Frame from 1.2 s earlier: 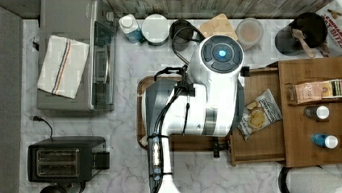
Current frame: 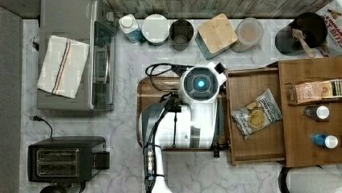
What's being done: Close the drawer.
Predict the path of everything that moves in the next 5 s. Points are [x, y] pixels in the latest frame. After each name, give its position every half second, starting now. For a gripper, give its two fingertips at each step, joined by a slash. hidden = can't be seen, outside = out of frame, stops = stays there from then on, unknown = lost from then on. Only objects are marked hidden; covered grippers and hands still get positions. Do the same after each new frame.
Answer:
wooden drawer with black handle: [255, 116] [255, 116] [255, 116] [255, 116] [261, 115] [278, 114] [294, 113] [301, 113] stops
bag of potato chips: [257, 115] [257, 115] [257, 115] [257, 115] [263, 114] [275, 113] hidden hidden hidden hidden hidden
gripper: [193, 97]/[188, 97] [190, 114]/[186, 114] [192, 123]/[188, 123] [196, 121]/[192, 123] [217, 120]/[213, 120] [233, 117]/[230, 118] [248, 111]/[244, 112] [260, 113]/[257, 114] stops

